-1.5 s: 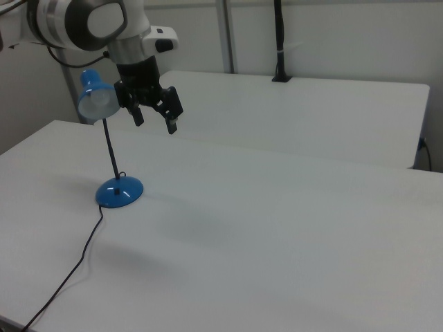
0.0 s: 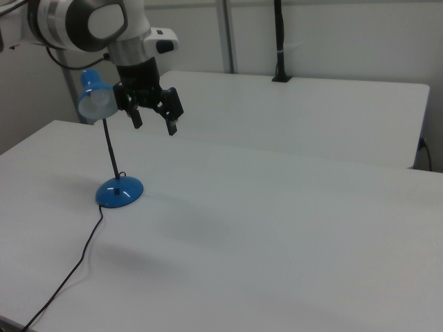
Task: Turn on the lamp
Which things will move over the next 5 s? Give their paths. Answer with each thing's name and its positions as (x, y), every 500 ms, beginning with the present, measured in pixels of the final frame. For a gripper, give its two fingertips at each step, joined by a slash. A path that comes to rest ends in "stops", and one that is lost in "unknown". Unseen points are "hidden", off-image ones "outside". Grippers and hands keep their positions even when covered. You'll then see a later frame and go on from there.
gripper: (172, 134)/(141, 128) (162, 153)/(126, 152) (137, 174)/(113, 172) (126, 180)/(126, 180) (121, 182)/(121, 182) (123, 190)/(122, 190) (122, 191)/(121, 191) (120, 190)/(120, 190) (121, 189)/(120, 189) (120, 189)/(120, 188) (116, 197)/(116, 197)

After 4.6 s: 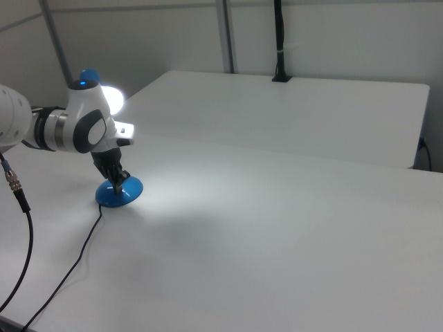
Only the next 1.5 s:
gripper: (119, 192)/(119, 192) (116, 194)/(115, 194) (136, 165)/(117, 158) (162, 141)/(133, 133)

